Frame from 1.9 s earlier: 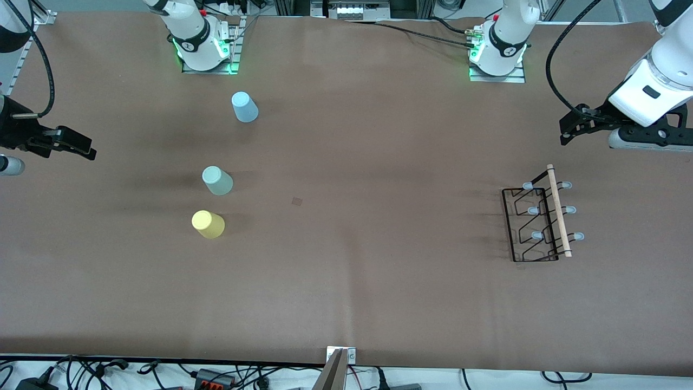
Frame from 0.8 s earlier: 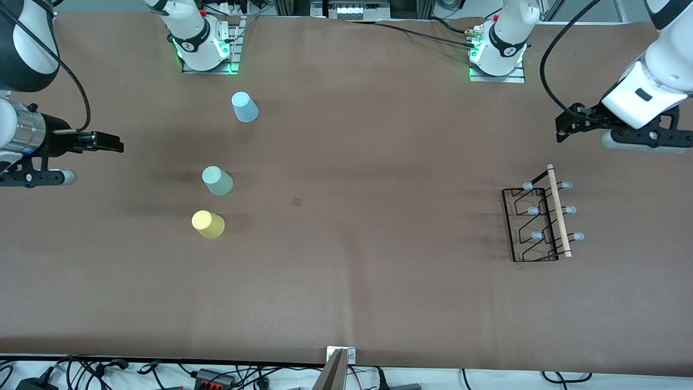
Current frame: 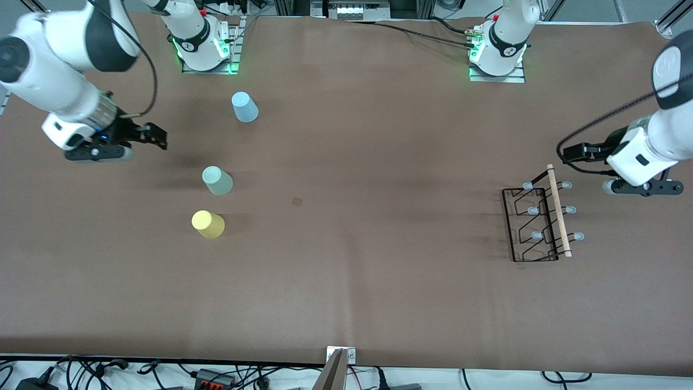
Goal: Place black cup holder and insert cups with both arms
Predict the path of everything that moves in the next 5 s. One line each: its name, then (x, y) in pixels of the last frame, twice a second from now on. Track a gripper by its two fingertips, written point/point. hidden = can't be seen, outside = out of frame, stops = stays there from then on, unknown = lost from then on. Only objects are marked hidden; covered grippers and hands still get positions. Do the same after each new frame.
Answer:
black wire cup holder with wooden handle: (540, 219) (540, 219) (540, 219) (540, 219) (540, 219) (542, 223) (495, 220) (414, 201) (376, 193) (364, 191) (363, 191)
pale green cup: (218, 181) (218, 181) (218, 181) (218, 181) (218, 181) (217, 181) (212, 175) (201, 159) (198, 155) (199, 155) (212, 152)
robot's left gripper: (565, 159)/(603, 160) (551, 187)/(584, 188) (539, 204)/(566, 205) (546, 205)/(562, 205) (550, 205)/(558, 205) (555, 210)/(561, 210) (514, 206)/(520, 207) (414, 179)/(420, 180) (370, 176)/(376, 176) (360, 172)/(365, 173) (362, 179)/(387, 182)
robot's right gripper: (130, 149)/(163, 147) (157, 173)/(188, 172) (176, 186)/(205, 187) (189, 185)/(217, 187) (198, 180)/(225, 183) (199, 179)/(225, 181) (200, 177)/(219, 179) (184, 154)/(205, 156) stops

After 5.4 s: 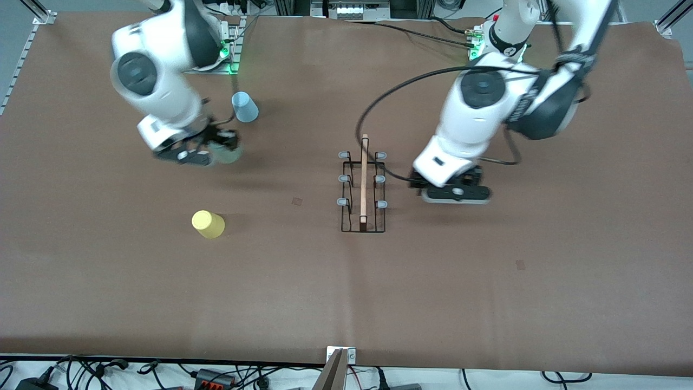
pale green cup: (225, 148) (267, 145) (309, 141) (342, 140) (342, 144) (343, 154) (345, 164) stops
robot's left gripper: (419, 191)/(455, 192) (506, 193)/(546, 195) (544, 184)/(586, 191) (563, 155)/(609, 161) (560, 162)/(604, 166) (559, 142)/(601, 141) (568, 136)/(610, 138) (570, 138)/(613, 141) (579, 142)/(625, 144) stops
robot's right gripper: (209, 145)/(231, 148) (295, 113)/(316, 122) (328, 126)/(347, 134) (331, 130)/(350, 139) (329, 135)/(348, 143) (331, 141)/(350, 149) (320, 147)/(347, 160) (242, 160)/(273, 170) (178, 197)/(211, 198) (182, 227)/(214, 225) (189, 227)/(219, 225)

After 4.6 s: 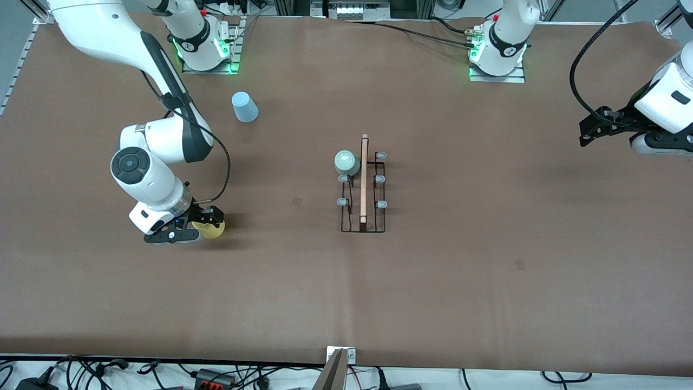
yellow cup: (208, 224) (208, 224) (209, 225) (211, 224) (226, 218) (280, 202) (324, 207) (340, 203) (343, 204) stops
robot's right gripper: (185, 228)/(216, 225) (190, 226)/(220, 224) (192, 224)/(221, 221) (194, 227)/(215, 225) (208, 213)/(231, 213) (272, 191)/(294, 199) (317, 197)/(337, 207) (327, 196)/(347, 206) (322, 197)/(346, 208) (231, 191)/(266, 200) (55, 160)/(102, 161)

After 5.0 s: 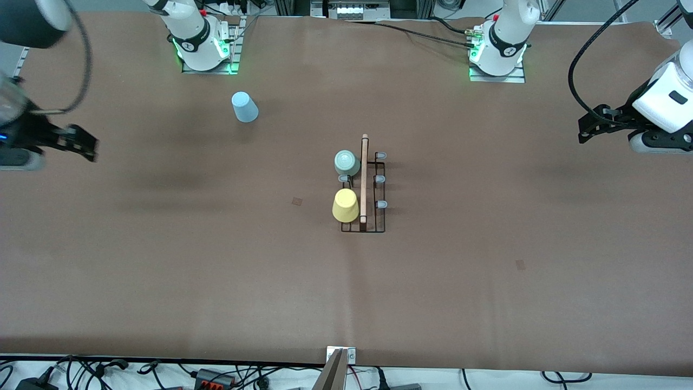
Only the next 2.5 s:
robot's right gripper: (46, 157)/(94, 158) (34, 122)/(78, 124) (45, 147)/(87, 148) (41, 149)/(84, 150) (37, 157)/(80, 158) (38, 156)/(82, 157)

